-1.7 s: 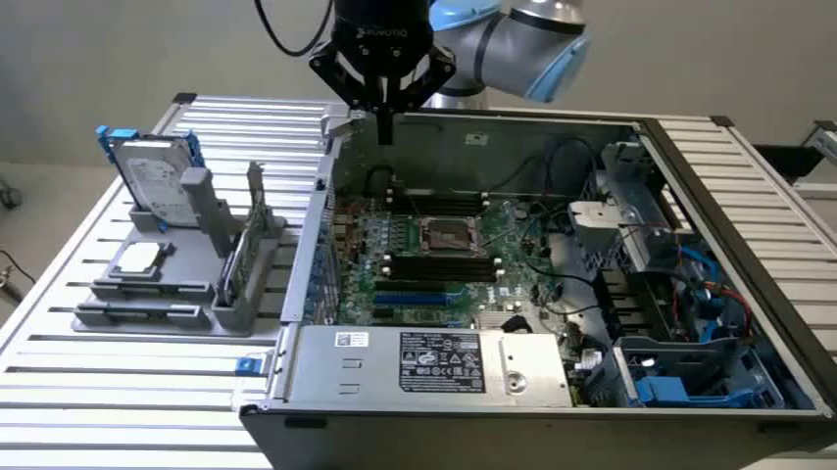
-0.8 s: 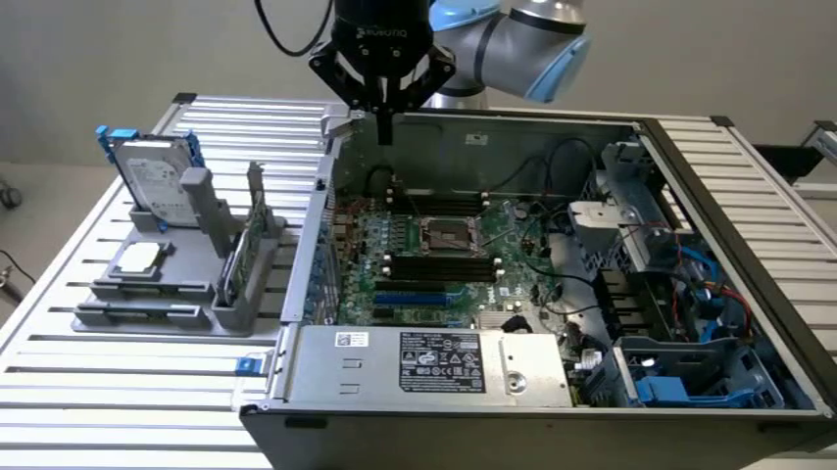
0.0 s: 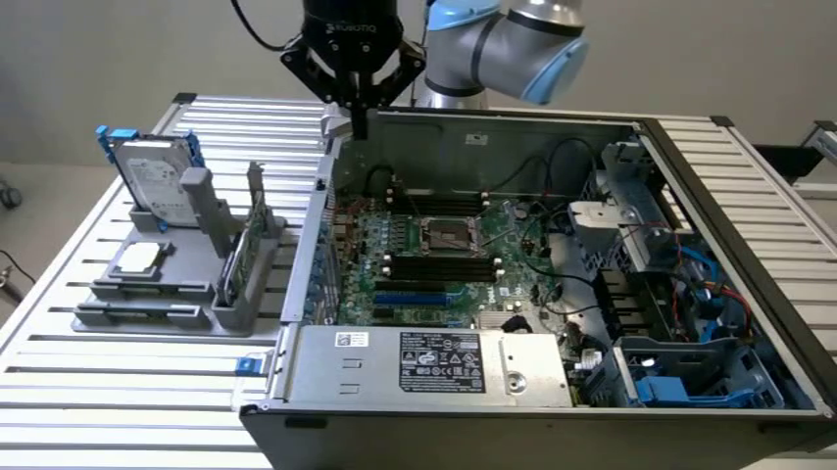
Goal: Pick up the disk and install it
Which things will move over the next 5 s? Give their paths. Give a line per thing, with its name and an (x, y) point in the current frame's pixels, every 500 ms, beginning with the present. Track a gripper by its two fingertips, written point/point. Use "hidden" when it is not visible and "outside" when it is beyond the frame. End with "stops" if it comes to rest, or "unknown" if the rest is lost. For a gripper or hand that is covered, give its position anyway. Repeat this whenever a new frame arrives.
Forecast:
gripper: (365, 140)/(365, 140) (348, 136)/(348, 136) (327, 132)/(327, 132) (307, 128)/(306, 128) (286, 124)/(286, 124) (266, 120)/(266, 120) (247, 116)/(246, 116) (228, 112)/(227, 112) (208, 110)/(207, 110) (188, 109)/(188, 109) (171, 108)/(170, 108)

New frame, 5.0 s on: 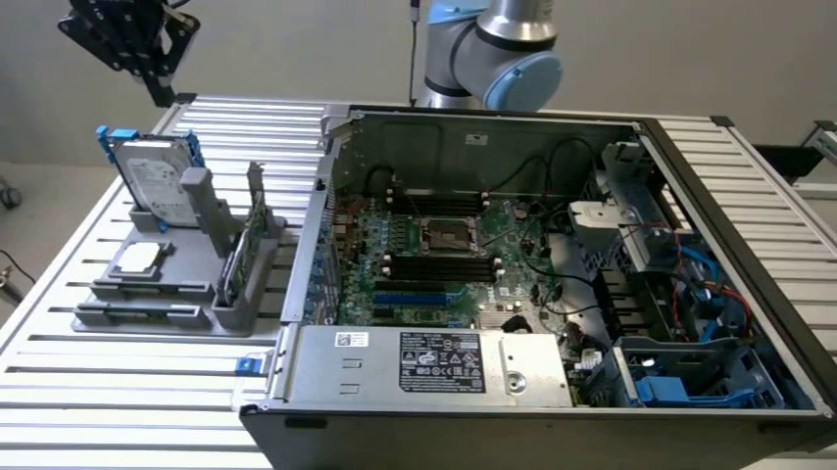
gripper: (171, 108)/(170, 108) (154, 106)/(153, 106) (138, 105)/(137, 105) (125, 103)/(124, 103) stops

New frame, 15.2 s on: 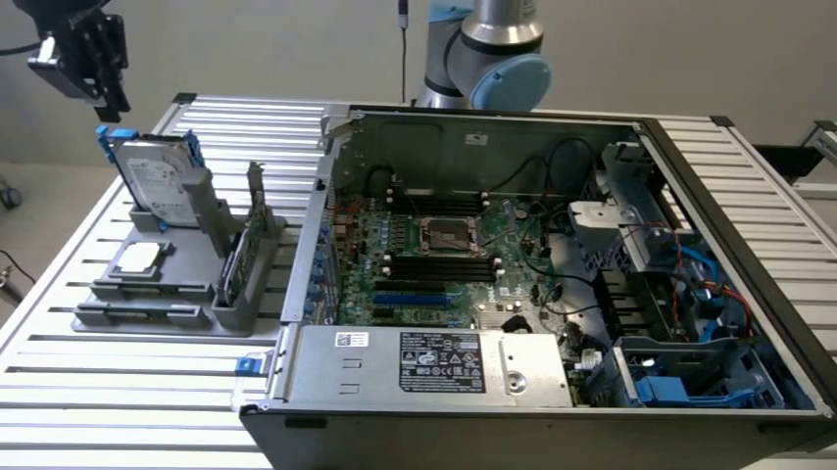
gripper: (122, 116)/(116, 123) (125, 113)/(112, 130) (129, 115)/(111, 137) (131, 121)/(114, 144) (133, 127)/(116, 150) (135, 133)/(119, 156) (138, 139)/(122, 162) (141, 144)/(126, 167) (144, 150)/(128, 173) stops

